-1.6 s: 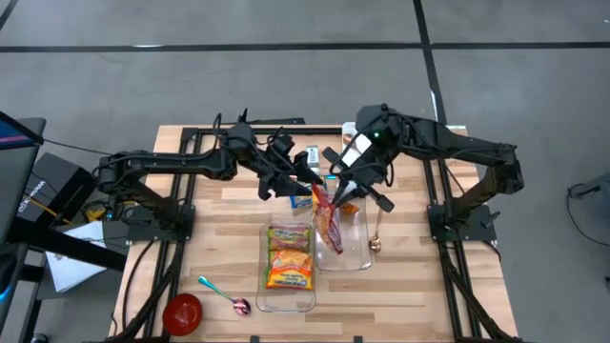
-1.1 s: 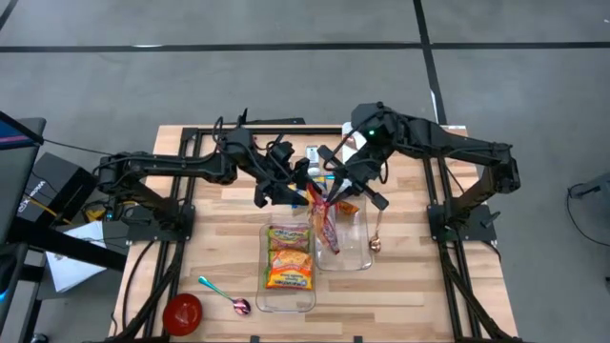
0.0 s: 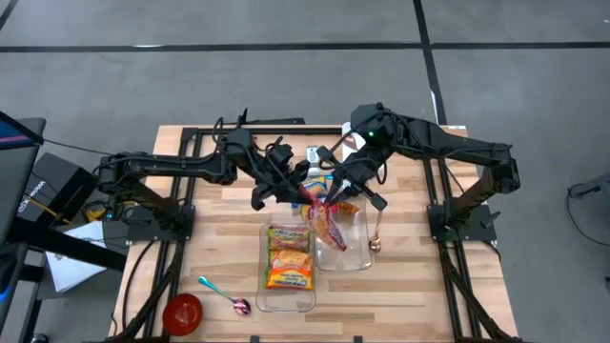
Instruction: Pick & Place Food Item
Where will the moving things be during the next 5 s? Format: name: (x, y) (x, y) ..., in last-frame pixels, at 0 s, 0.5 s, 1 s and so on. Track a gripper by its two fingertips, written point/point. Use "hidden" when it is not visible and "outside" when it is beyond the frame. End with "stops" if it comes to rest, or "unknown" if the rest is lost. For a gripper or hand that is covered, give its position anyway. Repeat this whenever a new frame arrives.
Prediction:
red ramen packet: (323, 219) (320, 218) (314, 224) (304, 240) (292, 260) (279, 279) (276, 283) (277, 285) (286, 287) (282, 289) (279, 292)
robot's left gripper: (312, 204)/(312, 204) (309, 207)/(309, 207) (309, 209)/(309, 209) (309, 218)/(309, 218) (294, 254)/(294, 254) (284, 270)/(284, 270) (279, 278)/(279, 278) (284, 283)/(284, 283) (295, 274)/(297, 275) (282, 271)/(284, 274) (286, 272)/(285, 280)
robot's right gripper: (324, 207)/(324, 207) (328, 210)/(317, 198) (333, 212)/(319, 198) (358, 218)/(347, 207) (374, 219)/(365, 209) (382, 221)/(372, 211) (385, 221)/(375, 211) (385, 218)/(376, 209) (387, 218)/(377, 209) (387, 216)/(377, 207) (385, 212)/(376, 203)

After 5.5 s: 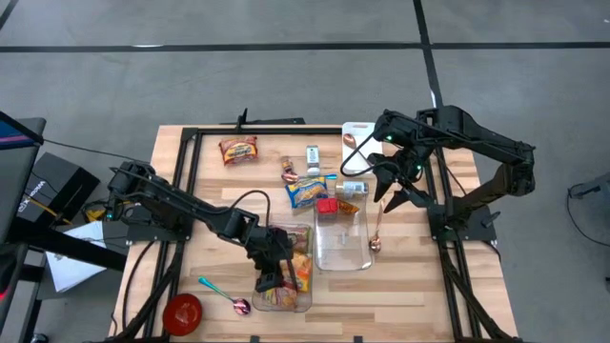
robot's left gripper: (282, 281)/(282, 287) (286, 293)/(286, 293) (287, 302)/(287, 303) (284, 306)/(284, 312) (282, 221)/(283, 227) (254, 141)/(259, 149) stops
robot's right gripper: (385, 212)/(376, 202) (385, 212)/(376, 202) (386, 212)/(377, 203) (386, 212)/(377, 203) (387, 207)/(381, 197) (400, 193)/(401, 183) (385, 162)/(387, 155) (379, 156)/(382, 149) (383, 164)/(388, 159) (362, 166)/(365, 160) (335, 167)/(338, 159)

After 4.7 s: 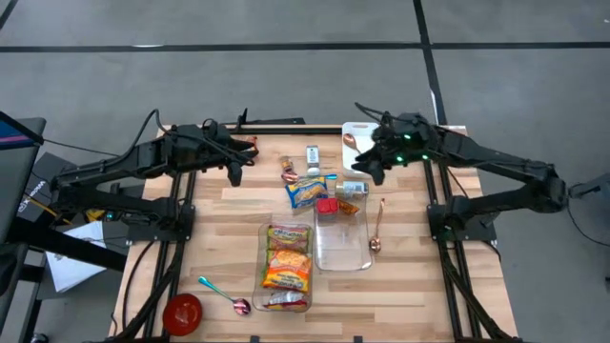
robot's right gripper: (352, 166)/(355, 159) (331, 170)/(333, 162) (335, 183)/(336, 175) (333, 183)/(333, 172) (343, 188)/(343, 175) (340, 189)/(340, 176) (344, 188)/(345, 175) (344, 191)/(345, 179) (345, 189)/(346, 184) (339, 174)/(339, 174) (373, 176)/(373, 176)

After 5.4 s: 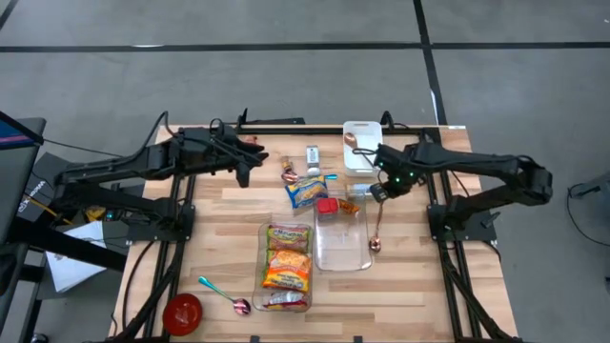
spice jar with pale label: (362, 191) (361, 191) (360, 191) (346, 188) (341, 189) (339, 189) (330, 189) (323, 190) stops
blue ramen packet: (306, 192) (306, 192) (306, 192) (306, 192) (304, 192) (302, 193) (294, 194) (287, 195) stops
robot's left gripper: (264, 147)/(268, 153) (271, 156)/(274, 162) (270, 162)/(273, 169) (270, 162)/(273, 168) (270, 156)/(273, 162) (273, 157)/(276, 163) (272, 157)/(276, 163) (272, 157)/(276, 163) (272, 156)/(276, 162) (274, 152)/(278, 156) (318, 166)/(318, 166)
robot's right gripper: (389, 196)/(389, 196) (386, 196)/(386, 196) (388, 195)/(388, 195) (366, 189)/(366, 189) (377, 184)/(377, 184) (363, 188)/(363, 188) (340, 184)/(340, 184) (345, 179)/(345, 179) (341, 180)/(341, 180) (336, 157)/(336, 157) (367, 147)/(367, 147)

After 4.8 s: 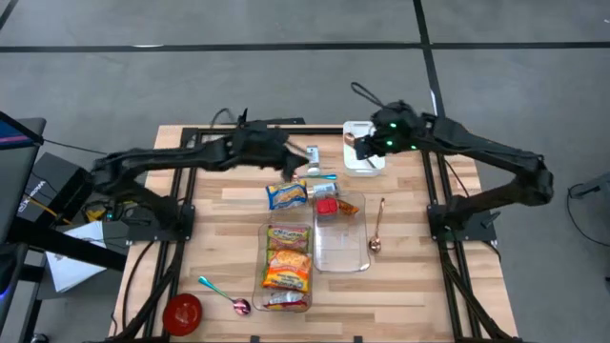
spice jar with pale label: (323, 190) (323, 190) (323, 190) (317, 188) (313, 186) (313, 184) (312, 185) (311, 185) (311, 179) (311, 171) (311, 163)
blue ramen packet: (287, 195) (287, 195) (287, 195) (282, 196) (278, 197) (276, 198) stops
robot's left gripper: (308, 160)/(308, 161) (312, 184)/(312, 184) (309, 189)/(309, 189) (311, 193)/(311, 193) (297, 184)/(297, 184) (302, 166)/(303, 177) (306, 174)/(304, 193) (305, 178)/(303, 196) (304, 179)/(303, 194) (301, 165)/(300, 181) (300, 160)/(301, 176)
robot's right gripper: (354, 147)/(354, 147) (377, 148)/(377, 148) (377, 149)/(377, 149) (377, 150)/(377, 150) (377, 151)/(377, 151) (376, 153)/(376, 153) (377, 159)/(377, 159) (378, 162)/(378, 162) (378, 162)/(378, 162) (366, 149)/(368, 148) (344, 158)/(351, 142)

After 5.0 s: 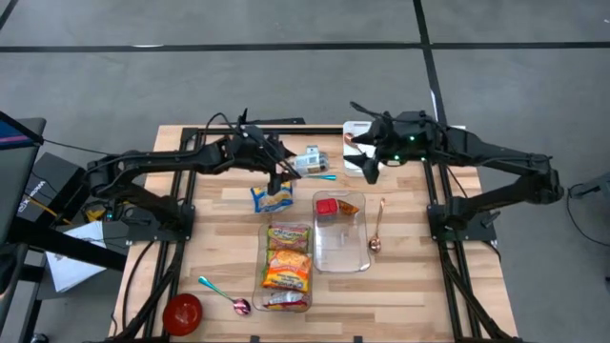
spice jar with pale label: (311, 163) (314, 164) (317, 165) (320, 166) (320, 166) (322, 166) (347, 189) (347, 214) (331, 223) (327, 223) hidden
robot's left gripper: (300, 160)/(301, 176) (308, 164)/(308, 180) (312, 167)/(311, 183) (314, 164)/(313, 180) (313, 165)/(312, 181) (309, 159)/(312, 177) (292, 155)/(296, 175) (257, 113)/(270, 131) (247, 107)/(261, 123) stops
robot's right gripper: (344, 158)/(351, 142) (331, 166)/(333, 146) (331, 169)/(331, 148) (327, 174)/(328, 152) (326, 175)/(327, 155) (327, 175)/(328, 157) (356, 190)/(357, 173) (351, 220)/(352, 203) (334, 236)/(340, 221) (326, 230)/(335, 216) (322, 225)/(332, 212)

